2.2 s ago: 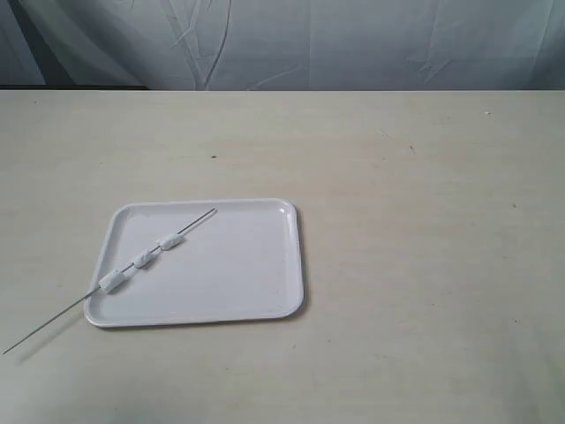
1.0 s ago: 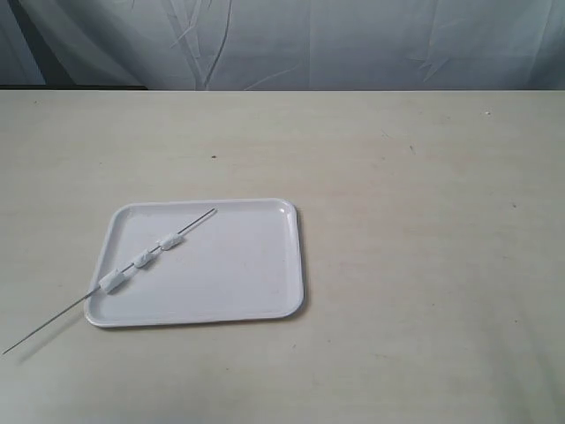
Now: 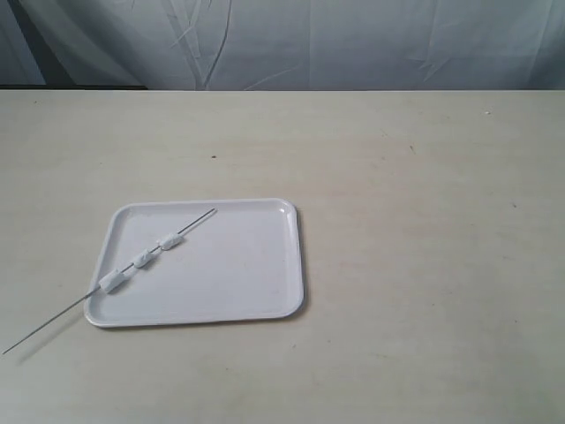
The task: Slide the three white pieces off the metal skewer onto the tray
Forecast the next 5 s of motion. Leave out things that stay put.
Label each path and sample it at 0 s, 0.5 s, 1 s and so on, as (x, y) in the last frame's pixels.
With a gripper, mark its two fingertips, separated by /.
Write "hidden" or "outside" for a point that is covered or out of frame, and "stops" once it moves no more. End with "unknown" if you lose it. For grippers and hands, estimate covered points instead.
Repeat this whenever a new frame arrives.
metal skewer: (109, 281) (109, 281) (109, 281) (109, 281) (109, 281) (109, 281) (110, 281) (103, 283) (106, 279) (116, 274) (125, 283)
small white piece: (170, 241) (170, 241) (170, 241) (170, 241) (170, 241) (170, 241) (173, 243) (164, 238) (166, 224) (173, 212) (182, 220)
small white piece: (143, 259) (143, 259) (143, 259) (143, 259) (143, 259) (143, 259) (145, 260) (140, 255) (144, 244) (154, 234) (163, 242)
small white piece: (111, 281) (111, 281) (111, 281) (111, 281) (111, 281) (111, 281) (113, 282) (107, 280) (113, 273) (125, 266) (134, 274)
robot's left gripper: outside outside outside outside/(17, 328) (29, 317)/(39, 337) (49, 302)/(59, 322) (59, 315)/(62, 319) (59, 323)/(60, 324) (71, 331)/(72, 331) (80, 322)/(82, 322) (96, 324)/(98, 325)
robot's right gripper: outside outside outside (406, 200)/(413, 199) (365, 206)/(385, 204) (364, 205)/(384, 203) (363, 193)/(383, 193) (299, 190)/(314, 202) (221, 241)/(240, 253) (178, 221)/(198, 234) (177, 218)/(197, 232)

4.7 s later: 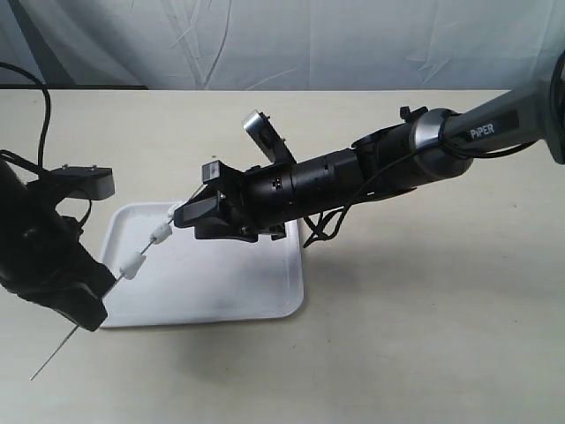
metal skewer: (124, 274) (125, 290) (132, 289) (133, 290) (121, 309) (109, 328) (114, 310) (123, 283) (132, 269) (136, 273) (140, 277)
small white piece: (178, 211) (185, 226) (192, 224) (208, 208) (238, 186) (268, 164) (246, 193) (212, 235) (193, 258) stops
small white piece: (161, 233) (165, 247) (171, 246) (172, 248) (161, 268) (151, 289) (157, 266) (166, 231) (177, 212) (183, 213) (190, 214)
small white piece: (132, 265) (136, 280) (142, 279) (141, 281) (128, 302) (116, 323) (122, 303) (133, 271) (144, 254) (149, 256) (155, 258)
robot's left gripper: (94, 320)/(95, 321) (94, 336)/(95, 336) (110, 329)/(111, 329) (105, 330)/(106, 330) (86, 353)/(87, 353) (62, 387)/(63, 388) (70, 361)/(71, 361) (83, 327)/(85, 327) (111, 312)/(113, 313) (123, 319)/(124, 319) (118, 323)/(119, 324)
robot's right gripper: (177, 218)/(196, 232) (177, 218)/(197, 232) (179, 219)/(196, 231) (182, 221)/(188, 226) (180, 230)/(185, 233) (259, 168)/(263, 172) (244, 214)/(248, 216) (203, 238)/(223, 247) (180, 210)/(196, 226) (180, 208)/(195, 224) (184, 212)/(190, 218)

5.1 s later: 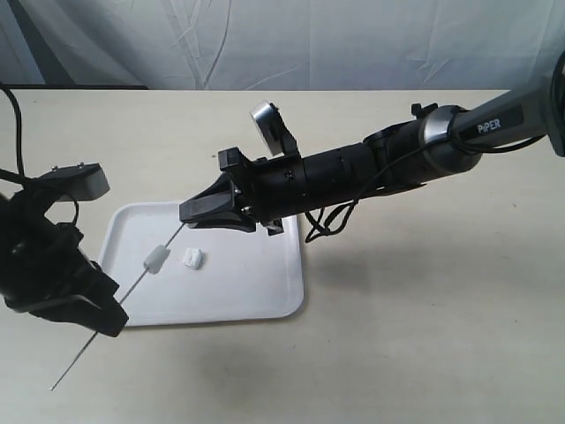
metal skewer: (141, 277) (134, 283) (126, 290) (129, 285) (148, 266) (167, 246) (150, 266) (125, 297) (139, 291) (142, 283) (139, 300)
small white piece: (192, 215) (207, 229) (223, 244) (224, 260) (205, 280) (186, 299) (182, 303) stops
small white piece: (156, 259) (149, 264) (142, 269) (144, 266) (161, 249) (178, 233) (186, 223) (193, 214) (208, 189) (212, 176) (215, 192)
robot's left gripper: (116, 325)/(117, 326) (87, 369)/(89, 369) (69, 377)/(71, 378) (106, 327)/(107, 327) (151, 289)/(153, 289) (152, 290)/(154, 290) (112, 337)/(114, 337) (77, 366)/(78, 367) (118, 342)/(119, 342) (119, 332)/(120, 332) (115, 354)/(116, 354)
robot's right gripper: (184, 212)/(190, 218) (213, 195)/(217, 200) (251, 177)/(255, 182) (196, 239)/(214, 250) (173, 217)/(188, 233) (172, 220)/(179, 227) (185, 201)/(192, 208) (248, 155)/(252, 163) (200, 189)/(216, 207) (202, 183)/(220, 202) (202, 181)/(220, 201)

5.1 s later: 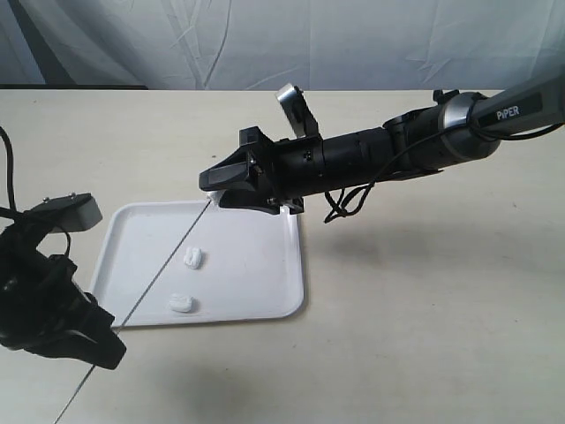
metal skewer: (139, 302) (138, 302) (134, 300) (123, 295) (120, 294) (124, 296) (127, 297) (119, 296) (114, 293) stops
small white piece: (215, 194) (213, 195) (214, 207) (223, 243) (227, 260) stops
robot's left gripper: (115, 356)/(116, 356) (116, 351)/(117, 352) (106, 385)/(107, 385) (76, 364)/(78, 364) (106, 332)/(108, 332) (94, 332)/(113, 337) (60, 263)/(77, 276) outside outside outside outside
robot's right gripper: (203, 182)/(221, 201) (208, 186)/(216, 195) (221, 181)/(227, 188) (235, 236)/(244, 239) (213, 225)/(236, 237) (207, 202)/(230, 214) (242, 149)/(261, 155) (395, 223)/(420, 178) (514, 349)/(538, 284) (510, 348)/(534, 290) (516, 310)/(555, 263)

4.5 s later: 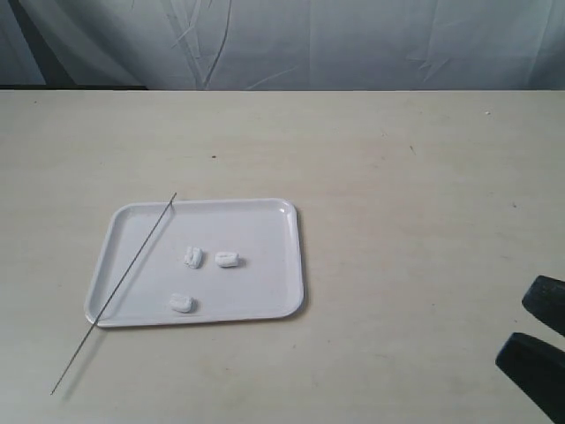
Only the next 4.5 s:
robot's right gripper: (510, 348)/(534, 290) (521, 298)/(563, 255) outside outside outside stops

